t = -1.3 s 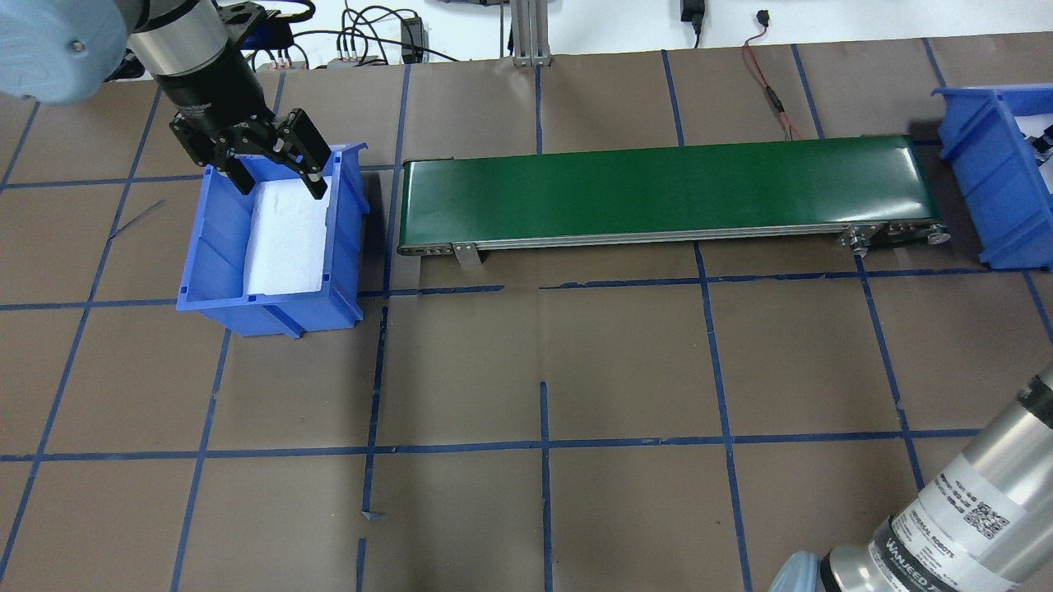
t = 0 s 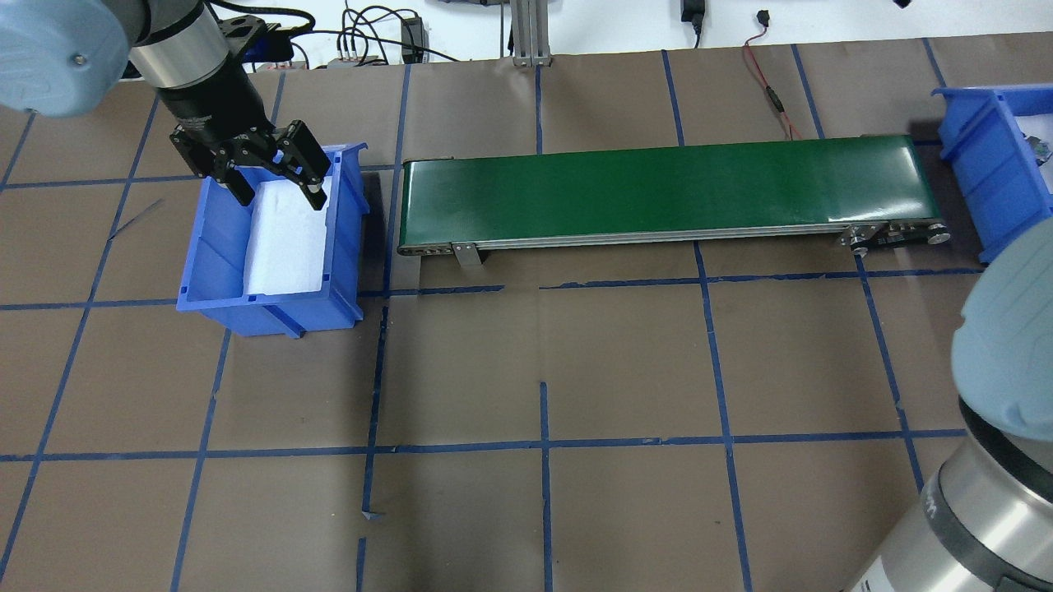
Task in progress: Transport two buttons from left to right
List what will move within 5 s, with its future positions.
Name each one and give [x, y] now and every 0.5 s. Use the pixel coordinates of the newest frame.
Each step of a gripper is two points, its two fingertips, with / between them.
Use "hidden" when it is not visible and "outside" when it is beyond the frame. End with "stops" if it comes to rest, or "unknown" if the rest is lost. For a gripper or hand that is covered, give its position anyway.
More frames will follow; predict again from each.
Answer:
robot's left gripper: [254, 202]/[321, 205] [254, 201]/[320, 205] [254, 201]/[320, 205] [243, 200]/[312, 205] [231, 216]/[305, 219] [230, 222]/[305, 222] [217, 213]/[294, 215] [207, 213]/[287, 213] [201, 210]/[285, 209] [213, 208]/[296, 207] [212, 198]/[294, 197]
robot's right gripper: outside [766, 9]/outside [727, 100]/[799, 85] [735, 141]/[817, 137] [732, 153]/[814, 149] [724, 161]/[808, 153] [716, 165]/[800, 153] [720, 168]/[804, 155] [723, 170]/[807, 156] [724, 168]/[807, 155] [734, 168]/[817, 156]

